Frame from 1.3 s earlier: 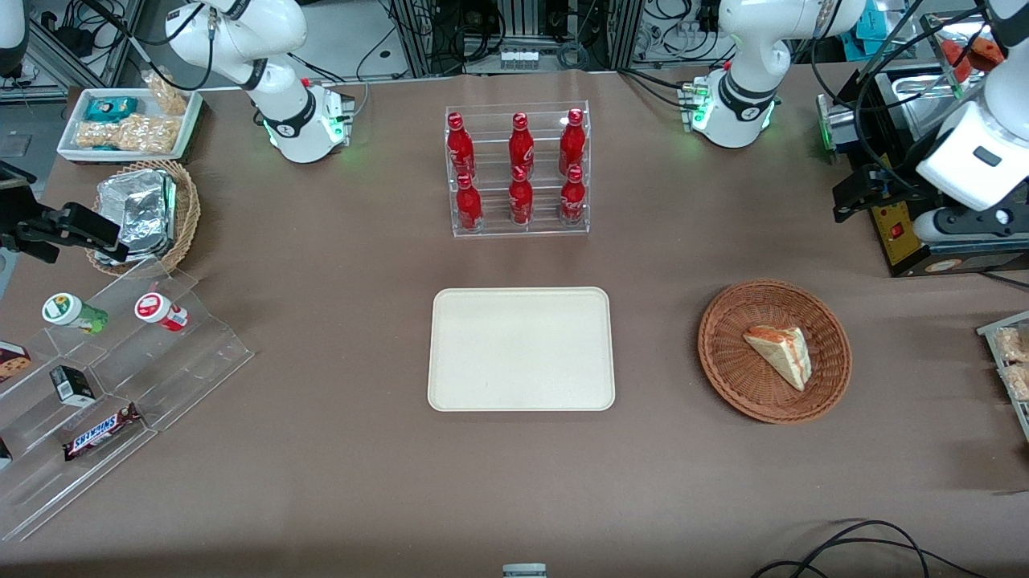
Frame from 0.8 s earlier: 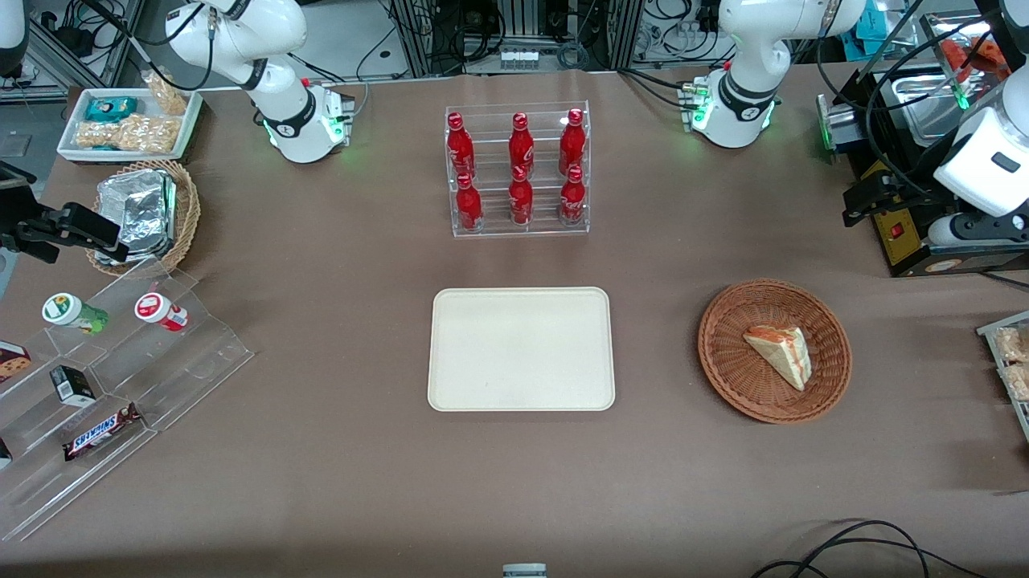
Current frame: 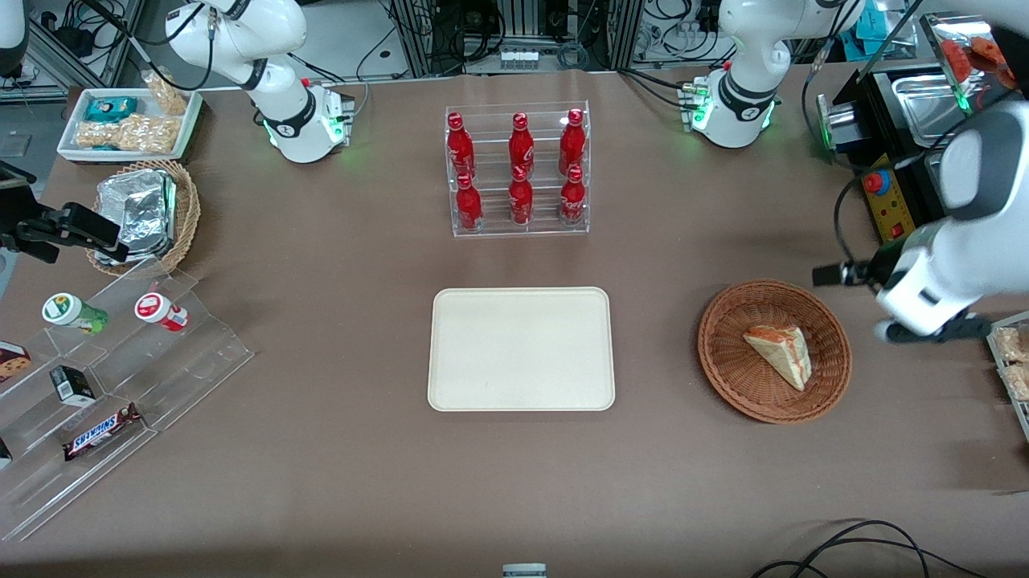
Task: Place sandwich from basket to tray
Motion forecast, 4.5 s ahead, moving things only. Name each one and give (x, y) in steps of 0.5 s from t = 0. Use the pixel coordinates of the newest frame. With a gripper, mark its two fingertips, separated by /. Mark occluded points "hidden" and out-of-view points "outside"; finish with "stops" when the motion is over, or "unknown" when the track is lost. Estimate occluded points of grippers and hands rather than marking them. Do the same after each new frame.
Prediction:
triangular sandwich: (781, 353) (781, 353) (781, 353) (782, 347) (745, 346) (655, 353) (567, 359) (543, 361) (521, 363) (521, 363)
gripper: (816, 281)/(872, 276) (787, 332)/(833, 316) (779, 361)/(813, 331) (774, 358)/(788, 338) (767, 337)/(775, 328) (657, 340)/(665, 337) (550, 347)/(558, 346) (519, 348)/(532, 345) (511, 344)/(558, 336) (628, 332)/(677, 311)

